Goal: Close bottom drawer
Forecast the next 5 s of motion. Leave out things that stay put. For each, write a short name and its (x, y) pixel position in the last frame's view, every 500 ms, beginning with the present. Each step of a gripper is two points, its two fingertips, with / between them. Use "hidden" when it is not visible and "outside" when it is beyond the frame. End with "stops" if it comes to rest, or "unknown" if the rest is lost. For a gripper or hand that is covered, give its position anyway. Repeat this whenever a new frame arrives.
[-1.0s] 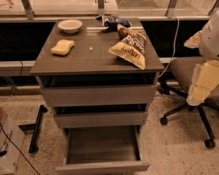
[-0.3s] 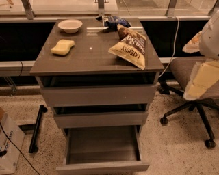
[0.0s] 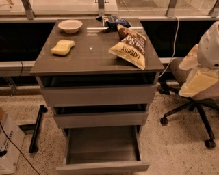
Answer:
robot gripper with yellow fingers: (181, 94)/(181, 67) (178, 99)/(177, 83) (174, 104)/(172, 100) (169, 111)/(167, 106) (161, 124)/(159, 119) (157, 133)/(155, 129) (153, 142)/(151, 138) (148, 143)/(146, 139) (143, 145)/(141, 140) (145, 149)/(143, 145) (144, 150)/(143, 146)

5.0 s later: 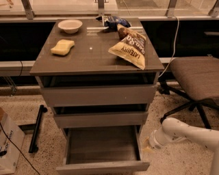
gray wooden drawer: (103, 150) (103, 150) (103, 150) (103, 150) (103, 150) (103, 146) (103, 145) (102, 143) (102, 138) (102, 133) (102, 132)
robot gripper with yellow fingers: (144, 150)/(143, 146) (145, 158)/(144, 154) (145, 165)/(143, 162) (144, 171)/(142, 168) (142, 174)/(140, 172) (141, 172)/(139, 169) (139, 171)/(137, 167) (135, 166)/(133, 162) (130, 155)/(128, 152) (130, 154)/(128, 151) (126, 149)/(125, 146)

